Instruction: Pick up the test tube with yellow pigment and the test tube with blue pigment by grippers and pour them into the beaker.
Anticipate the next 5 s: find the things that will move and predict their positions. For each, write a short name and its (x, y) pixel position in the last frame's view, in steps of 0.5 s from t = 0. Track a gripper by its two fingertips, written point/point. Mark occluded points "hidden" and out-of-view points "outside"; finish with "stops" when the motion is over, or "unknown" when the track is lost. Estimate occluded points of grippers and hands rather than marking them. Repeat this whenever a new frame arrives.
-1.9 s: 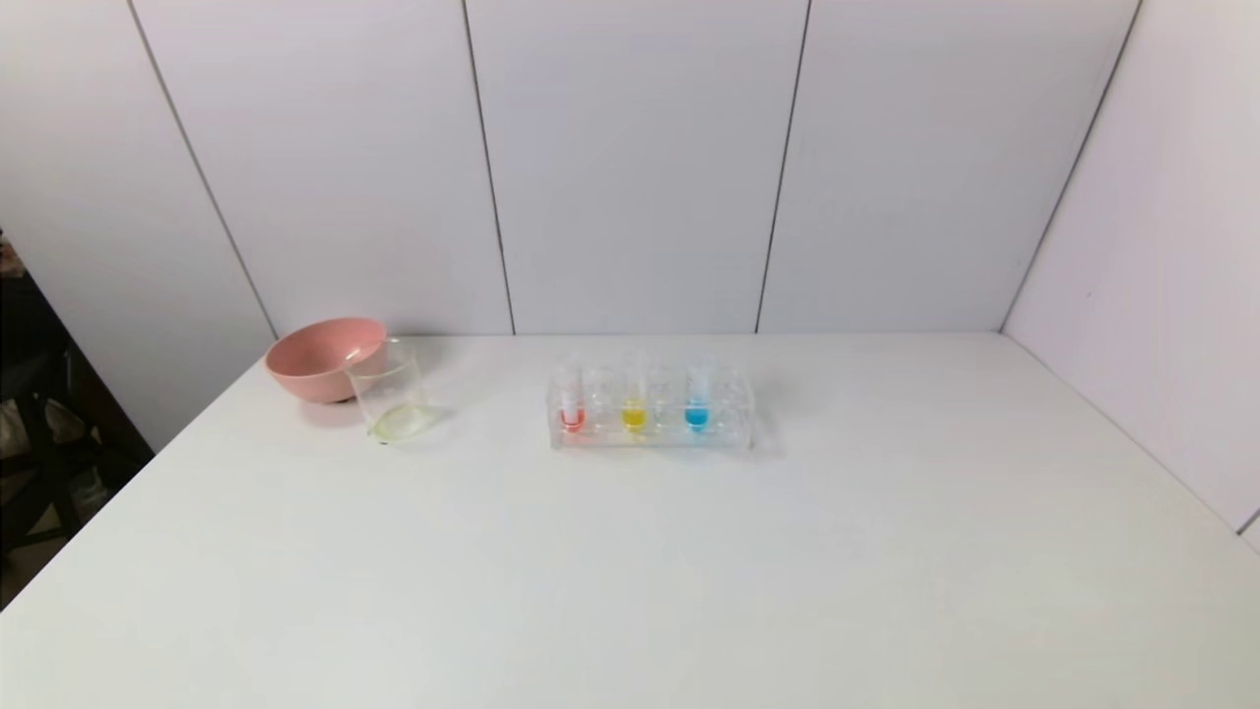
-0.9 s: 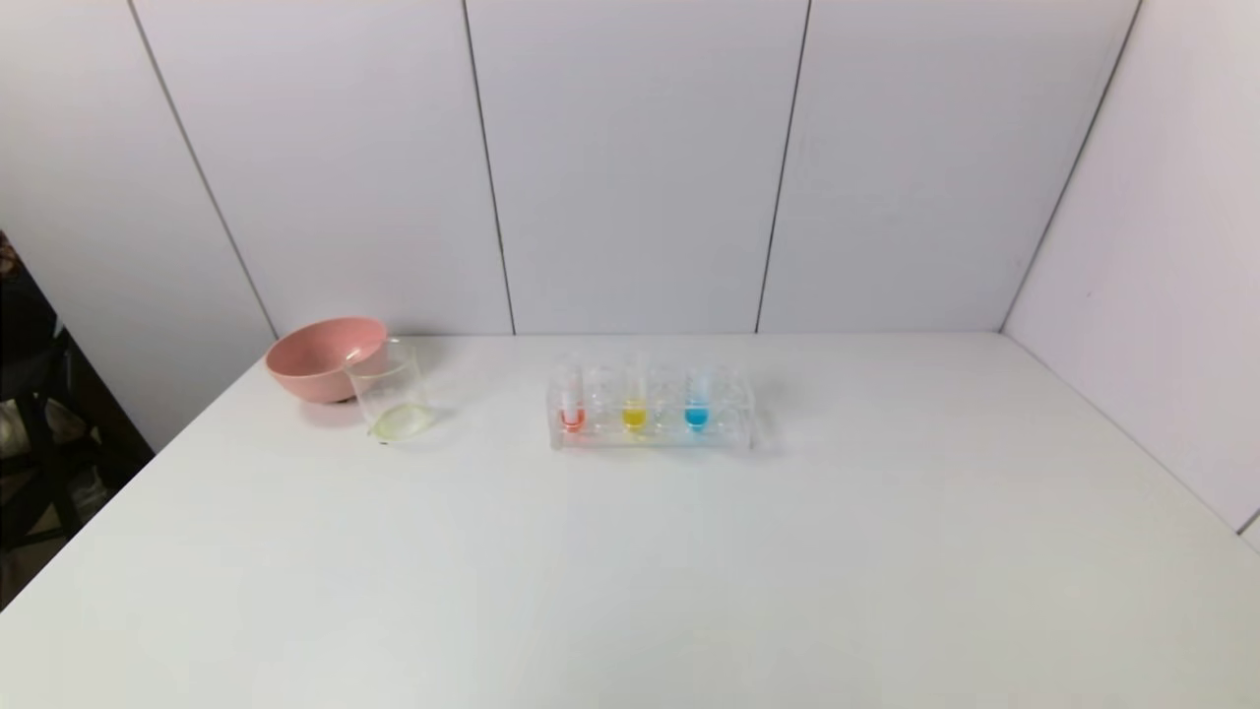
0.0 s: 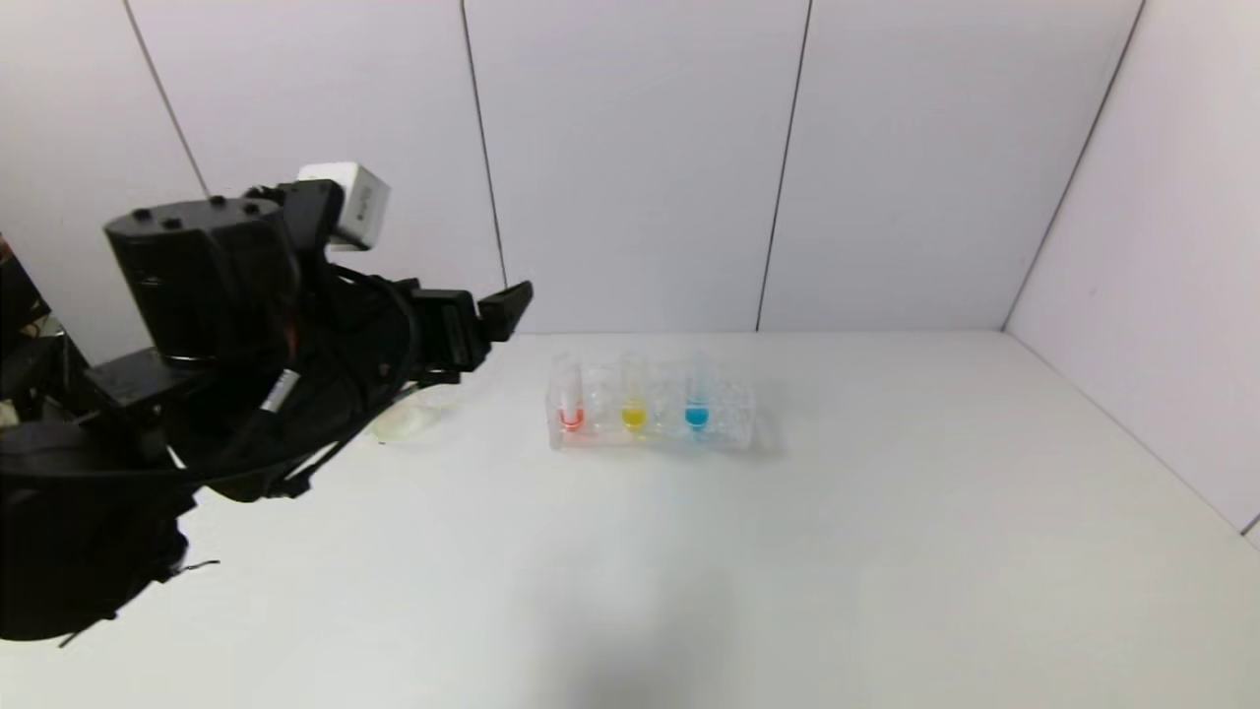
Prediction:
robot's left gripper: (424, 290)/(525, 292) (514, 345)/(617, 340) (568, 400)/(663, 401) (578, 398)/(665, 399) (578, 380)/(659, 380) (572, 378)/(651, 377) (567, 367)/(644, 365) (566, 362)/(641, 360) (570, 355)/(642, 352) (573, 359)/(642, 356) (571, 364)/(636, 362)

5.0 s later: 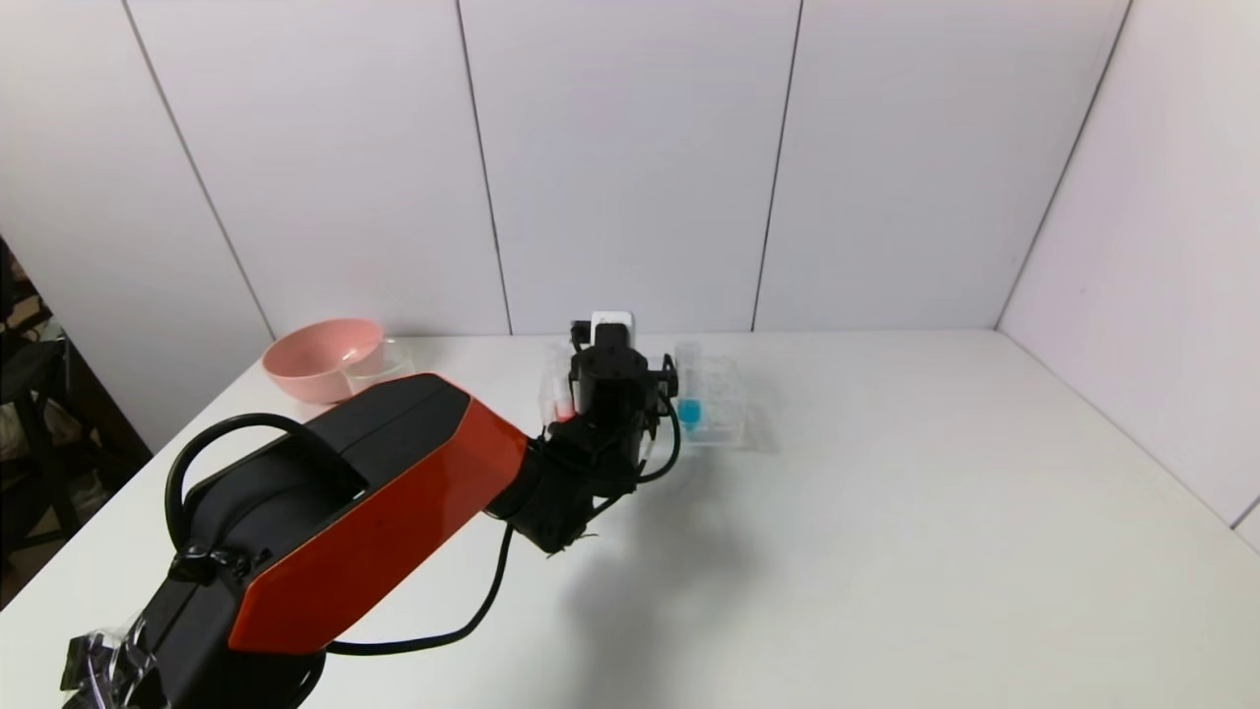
test tube with yellow pigment: hidden hidden hidden hidden hidden hidden hidden (520, 253) (360, 236) (231, 236) (206, 244)
robot's left gripper: (571, 364)/(636, 362) (592, 367)/(613, 366) (591, 364)/(613, 364) (589, 356)/(611, 356) (590, 327)/(613, 326) (601, 289)/(626, 289) (606, 259)/(633, 260) (510, 215)/(539, 214) (355, 207)/(384, 205) (228, 214)/(258, 212) (167, 214)/(197, 211)

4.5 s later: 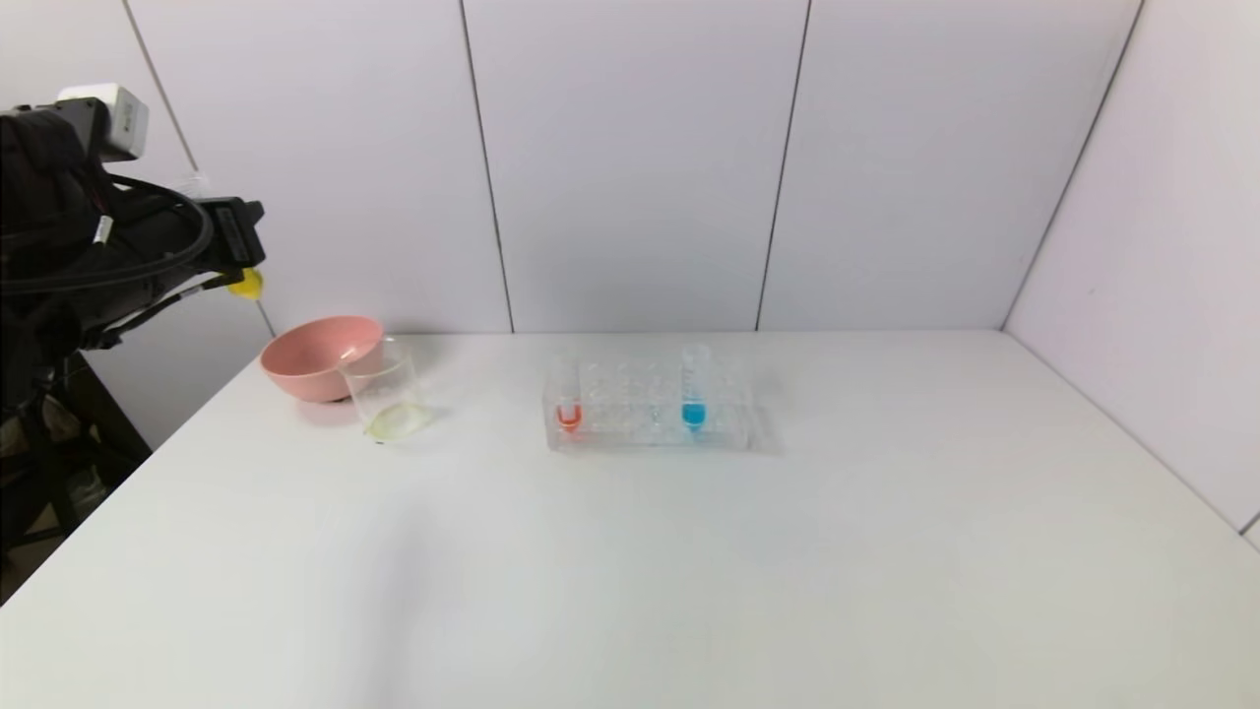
test tube with yellow pigment: (223, 236) (204, 245) (186, 254) (170, 264) (181, 291) (201, 291) (212, 301) (229, 307) (238, 317) (244, 326) (260, 336)
robot's left gripper: (220, 214)/(250, 211) (167, 213)/(197, 210) (188, 215)/(217, 216) (188, 238)/(216, 242) (203, 267)/(228, 276) (235, 269)/(255, 282) (250, 282)/(264, 299) (270, 288)/(277, 309) (288, 308)/(292, 329) (287, 326)/(289, 347) (298, 334)/(300, 355)

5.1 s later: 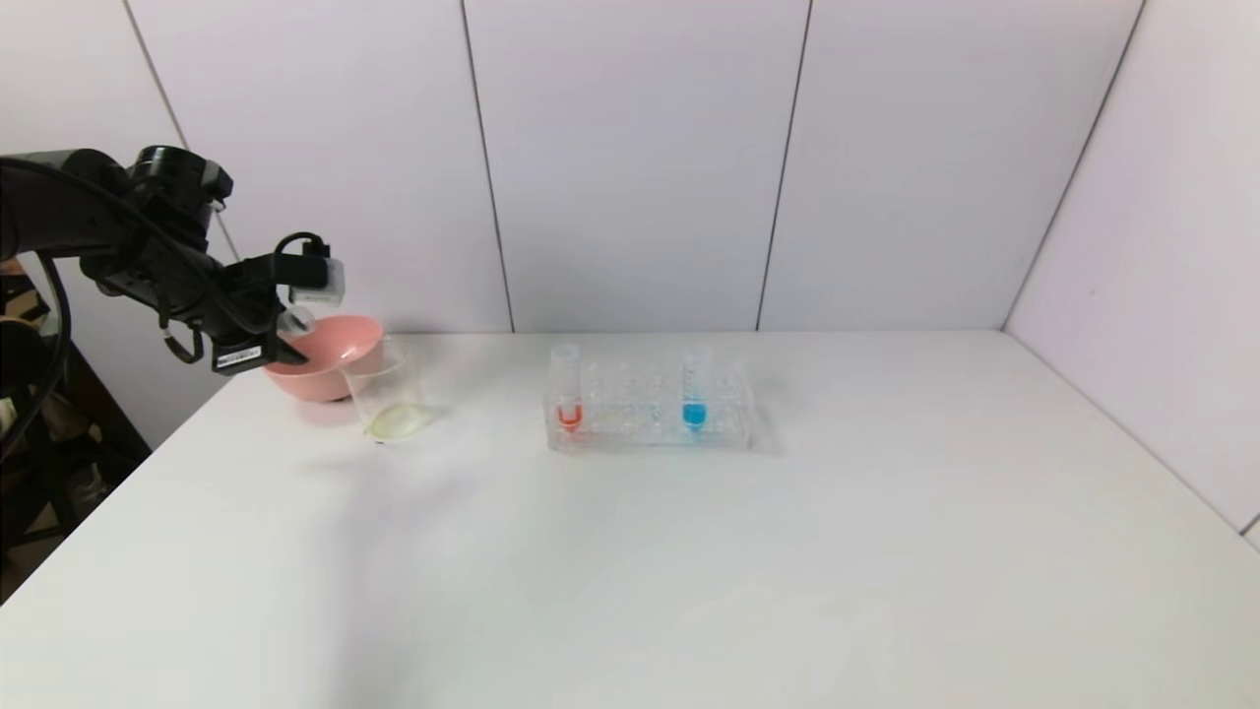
test tube with yellow pigment: (262, 337) (270, 340) (278, 343) (285, 345) (288, 347) (291, 349) (292, 352) (294, 350) (296, 348) stops
robot's left gripper: (301, 335)/(302, 355) (314, 341)/(315, 361) (321, 342)/(323, 363) (321, 343)/(323, 364) (323, 342)/(325, 363) (319, 345)/(320, 366) (321, 349)/(321, 369) (319, 352)/(317, 373) (326, 349)/(325, 370) stops

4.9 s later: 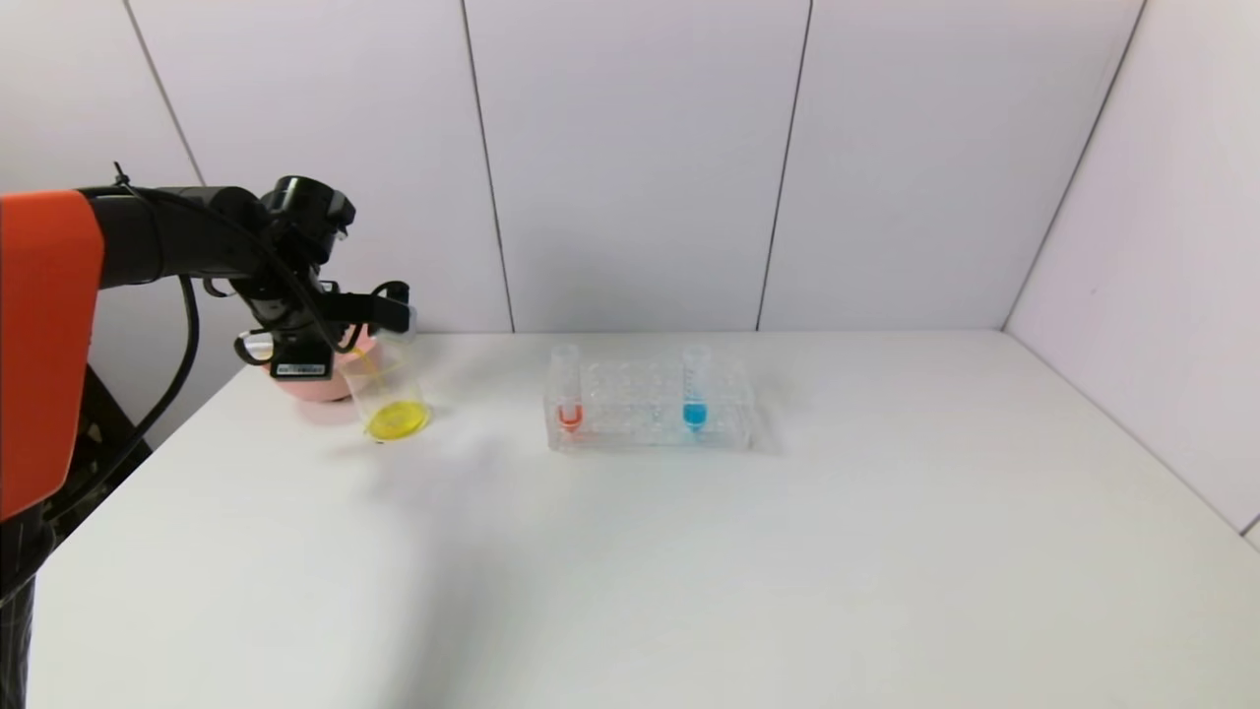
test tube with yellow pigment: (303, 345) (305, 345) (306, 346) (304, 345) (297, 339) (280, 325) (263, 311) (261, 306) (277, 312) (292, 318) (308, 326)
robot's left gripper: (327, 343)/(326, 365) (327, 344)/(326, 365) (327, 343)/(325, 365) (327, 344)/(325, 365) (318, 334)/(316, 356) (288, 314)/(293, 335) (306, 285)/(311, 299) (301, 296)/(302, 305) (311, 306)/(316, 315) (327, 301)/(338, 309) (330, 303)/(343, 311)

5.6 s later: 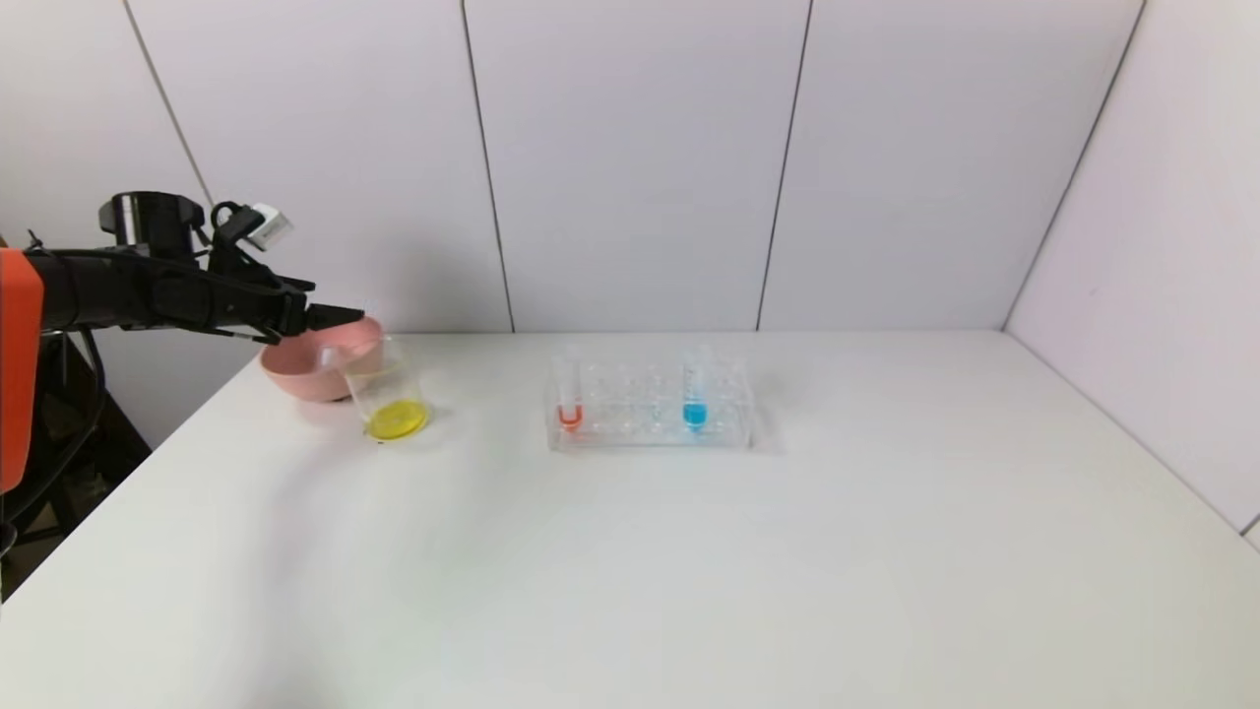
robot's left gripper: (312, 289)/(355, 311) (245, 247)/(317, 271) (120, 118)/(232, 135) outside outside/(198, 15) (219, 137)/(386, 165) (444, 233)/(601, 239) (578, 362)/(715, 367) (636, 402)/(758, 408) (643, 410)/(748, 421) (648, 386)/(743, 394)

